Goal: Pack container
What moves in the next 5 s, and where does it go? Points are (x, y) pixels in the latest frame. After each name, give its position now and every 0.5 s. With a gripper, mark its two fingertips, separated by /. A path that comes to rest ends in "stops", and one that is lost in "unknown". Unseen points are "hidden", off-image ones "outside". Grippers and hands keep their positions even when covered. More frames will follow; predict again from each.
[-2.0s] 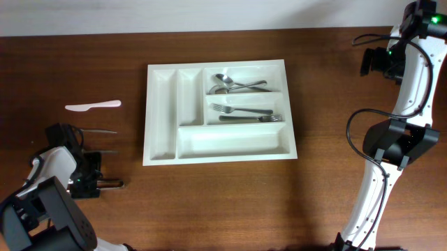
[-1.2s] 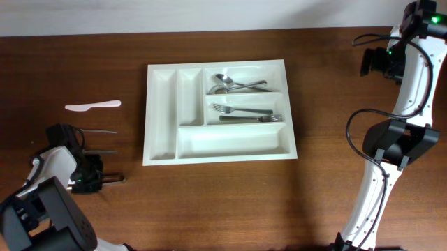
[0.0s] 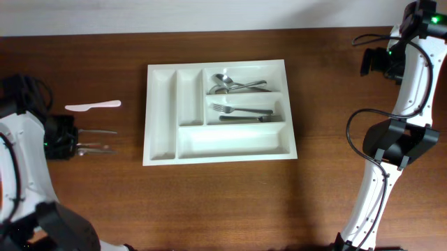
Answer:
metal tongs: (68, 145) (136, 130) (197, 129) (225, 134) (232, 136) (234, 138) (233, 141) (233, 144) (232, 146) stops
robot's left gripper: (74, 149)/(75, 145) (160, 123)/(161, 119) (215, 127)/(215, 122) (238, 136)/(239, 132) (243, 140)/(244, 136) (244, 141)/(245, 137) (242, 145)/(245, 132) (249, 138)/(253, 117) (219, 96)/(242, 76) (128, 81)/(159, 69) (101, 114)/(127, 92)

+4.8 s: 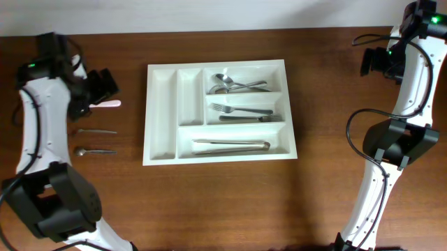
robot's left gripper: (90, 108)/(120, 90) (98, 141)/(114, 110) (92, 146)/(92, 115) (78, 159)/(85, 130) (86, 170)/(91, 142) (85, 165)/(92, 137) (88, 165)/(96, 137) (87, 169)/(94, 141) (83, 173)/(90, 145) stops

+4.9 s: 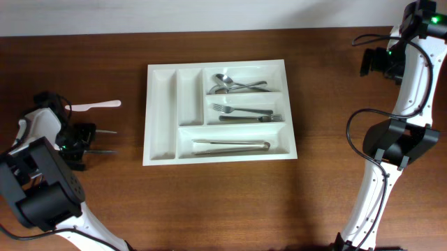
small metal teaspoon: (95, 151) (95, 151) (95, 151) (95, 152) (95, 154) (96, 155) (97, 134) (132, 95) (182, 94) (194, 97) (195, 97)
robot's left gripper: (82, 169)/(90, 142) (83, 169)/(91, 142) (86, 164)/(91, 145) (90, 158)/(91, 152) (91, 156)/(91, 155) (91, 156)/(91, 156) (88, 127)/(88, 127) (126, 84)/(126, 84) (156, 84)/(159, 83) (140, 91)/(170, 85) (99, 132)/(114, 102)

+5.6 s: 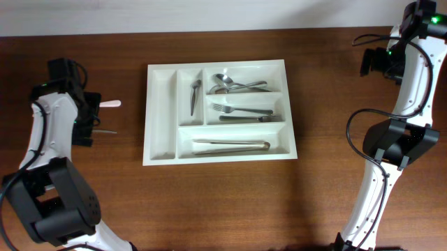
robot's left gripper: (84, 141)/(90, 109) (83, 138)/(90, 106) (91, 145)/(92, 114) (95, 156)/(97, 127) (87, 131)/(93, 105) (89, 117)/(89, 117) (92, 121)/(92, 121) (90, 121)/(90, 121) (89, 121)/(89, 121) stops

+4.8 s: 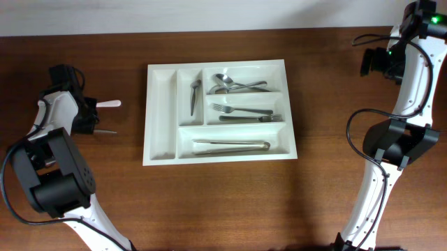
small metal teaspoon: (94, 132) (94, 132) (94, 132) (94, 132) (95, 136) (95, 141) (95, 146) (94, 146) (88, 149) (74, 158) (74, 158)
robot's left gripper: (86, 122)/(86, 122) (86, 122)/(86, 122) (86, 123)/(86, 123) (87, 125)/(87, 125) (87, 131)/(87, 131) (89, 141)/(89, 141) (92, 156)/(92, 156) (81, 156)/(81, 156) (76, 155)/(76, 155) (59, 166)/(59, 166) (65, 147)/(65, 147)

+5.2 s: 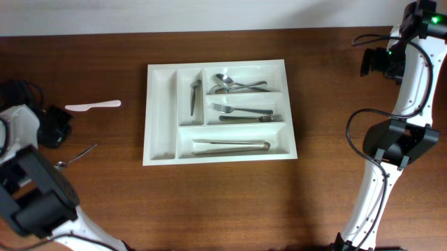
robot's left gripper: (66, 130)/(66, 130) (33, 156)/(54, 129) (18, 168)/(41, 145) (38, 181)/(60, 159) (42, 186)/(59, 161) (43, 186)/(59, 162) (49, 180)/(63, 159) (49, 176)/(62, 156) (54, 170)/(69, 151) (56, 169)/(67, 154) (57, 168)/(66, 157)

